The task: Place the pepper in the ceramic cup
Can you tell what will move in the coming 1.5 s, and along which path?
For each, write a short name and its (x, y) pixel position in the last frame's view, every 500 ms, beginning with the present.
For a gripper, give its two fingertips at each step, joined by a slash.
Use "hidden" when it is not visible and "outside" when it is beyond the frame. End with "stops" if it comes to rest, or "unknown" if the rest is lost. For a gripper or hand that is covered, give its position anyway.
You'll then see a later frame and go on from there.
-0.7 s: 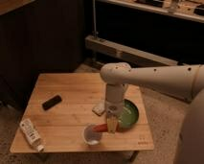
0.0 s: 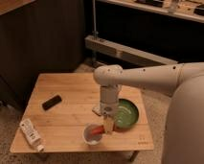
robot's right gripper: (110, 132)/(110, 133) (108, 132)/(108, 133) (107, 130)/(107, 137) (108, 125)/(107, 142)

